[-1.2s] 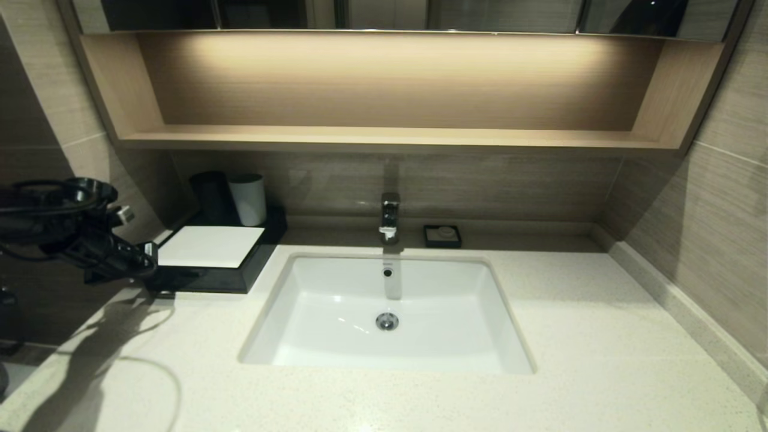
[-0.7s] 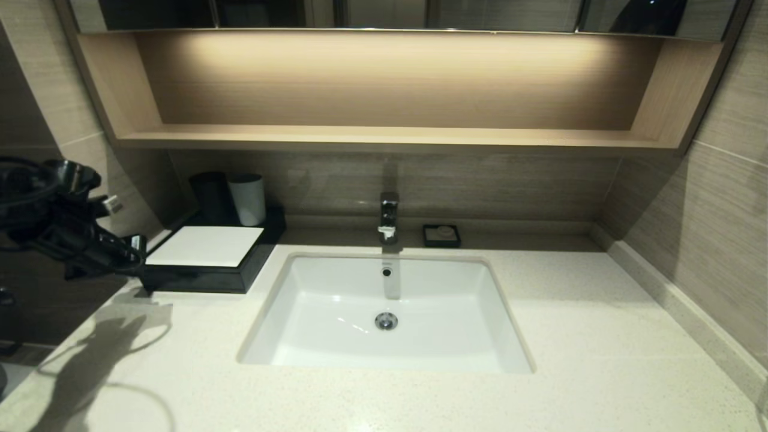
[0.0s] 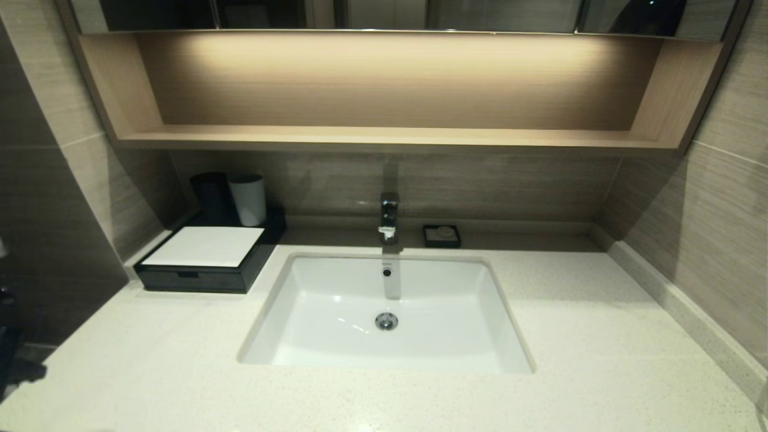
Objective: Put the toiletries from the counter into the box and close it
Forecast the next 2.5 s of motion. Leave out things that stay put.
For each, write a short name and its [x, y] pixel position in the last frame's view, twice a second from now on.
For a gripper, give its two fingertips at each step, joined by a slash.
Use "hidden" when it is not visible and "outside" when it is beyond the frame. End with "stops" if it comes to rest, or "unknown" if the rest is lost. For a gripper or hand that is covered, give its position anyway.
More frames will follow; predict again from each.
robot's left gripper: [35, 375]/[38, 375] outside outside stops

